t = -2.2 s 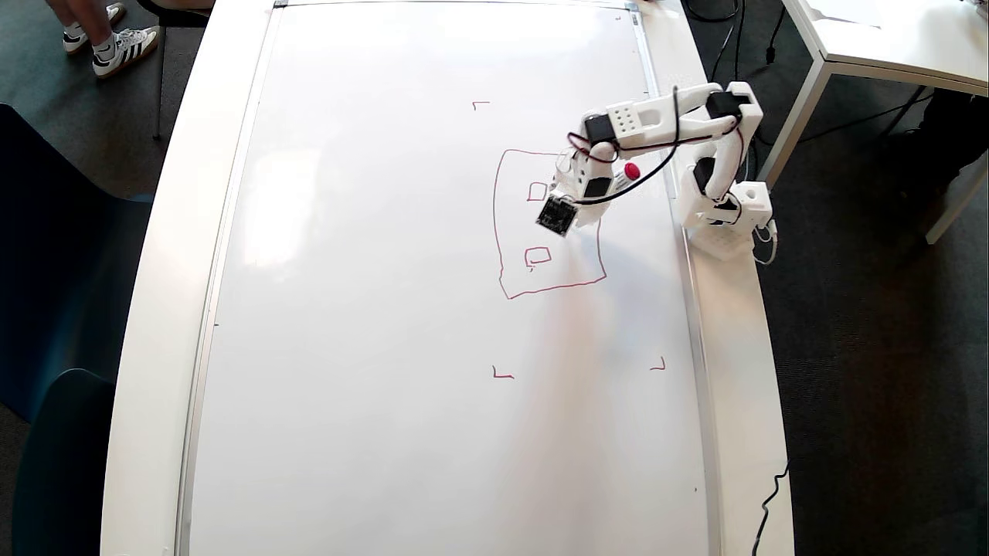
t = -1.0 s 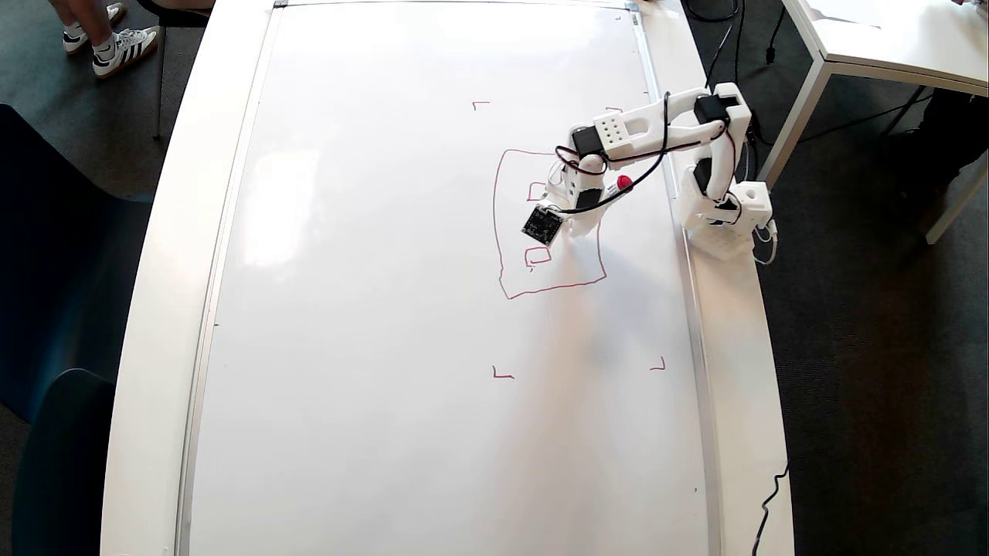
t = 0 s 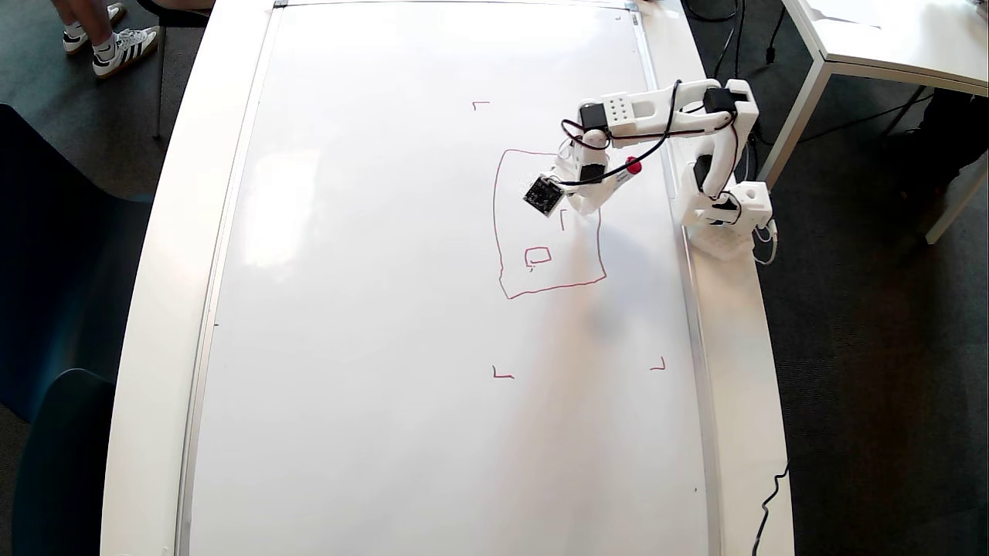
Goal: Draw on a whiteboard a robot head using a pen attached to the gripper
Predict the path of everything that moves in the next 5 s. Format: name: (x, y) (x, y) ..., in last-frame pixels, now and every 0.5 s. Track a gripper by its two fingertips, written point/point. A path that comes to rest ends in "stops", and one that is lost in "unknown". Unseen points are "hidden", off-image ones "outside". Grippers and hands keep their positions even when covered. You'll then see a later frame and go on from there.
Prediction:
red whiteboard marker: (604, 187) (607, 185) (600, 190) (604, 191) (608, 192) (609, 195) (605, 200) (595, 202) (595, 199) (583, 193) (552, 191)
gripper: (569, 212)/(569, 212) (572, 210)/(572, 210) (560, 213)/(560, 213) (570, 216)/(570, 216) (581, 217)/(581, 217) (585, 225)/(585, 225) (575, 231)/(575, 231) (558, 234)/(558, 234) (556, 229)/(556, 229) (538, 222)/(538, 222) (506, 217)/(506, 217)

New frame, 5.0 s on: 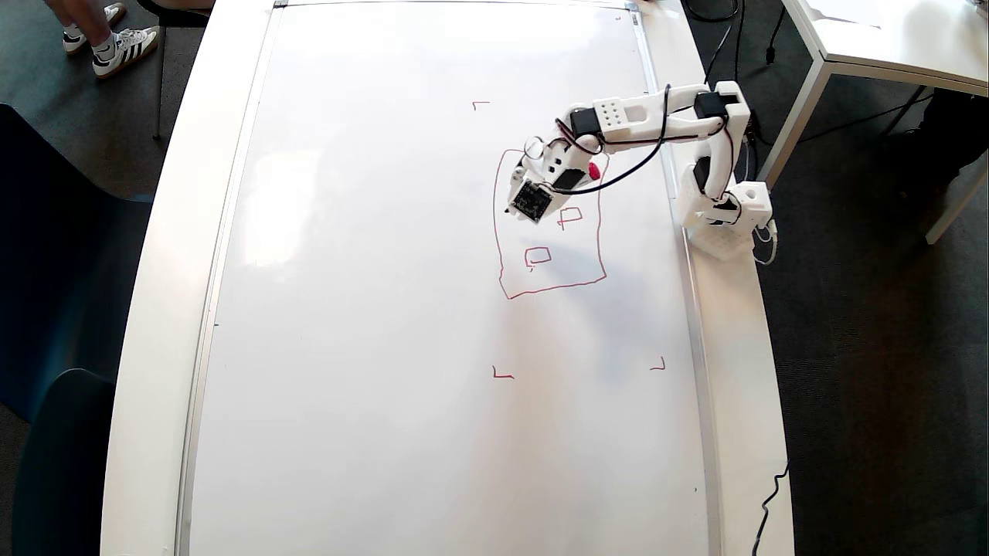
red whiteboard marker: (552, 191) (547, 193) (541, 196) (536, 199) (521, 205) (518, 208) (515, 218) (509, 214) stops
gripper: (506, 217)/(506, 217) (502, 218)/(502, 218) (497, 220)/(497, 220) (494, 226)/(494, 226) (479, 227)/(479, 227) (472, 231)/(472, 231) (470, 241)/(470, 241) stops

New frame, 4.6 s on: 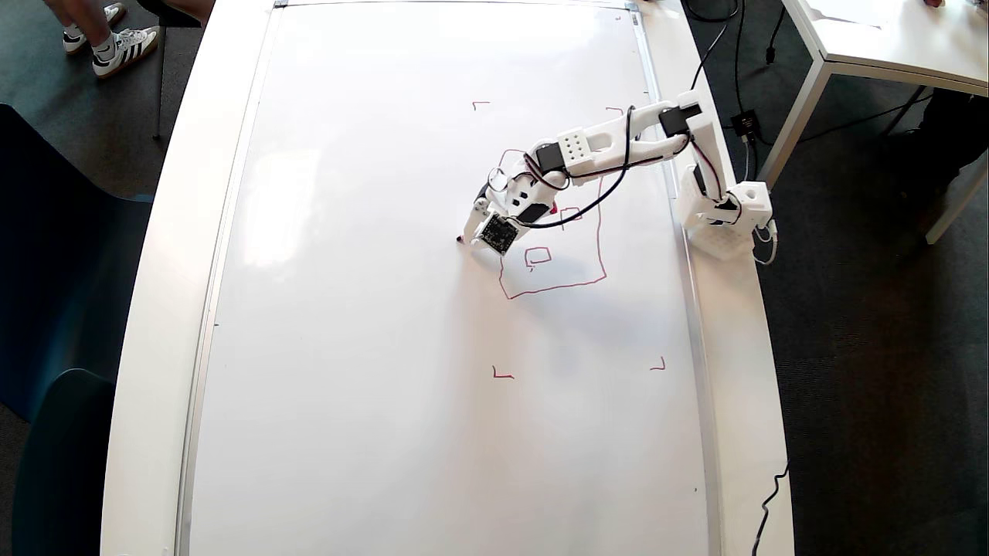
red whiteboard marker: (505, 222) (505, 213) (519, 205) (519, 205) (519, 205) (513, 182) (553, 175) (586, 164) (600, 132) (635, 92) (675, 74)
gripper: (467, 247)/(467, 247) (466, 239)/(466, 239) (480, 227)/(480, 227) (480, 228)/(480, 228) (476, 226)/(476, 226) (467, 203)/(467, 203) (514, 187)/(514, 187) (547, 177)/(547, 177) (556, 134)/(556, 134) (618, 74)/(618, 74) (707, 49)/(707, 49)

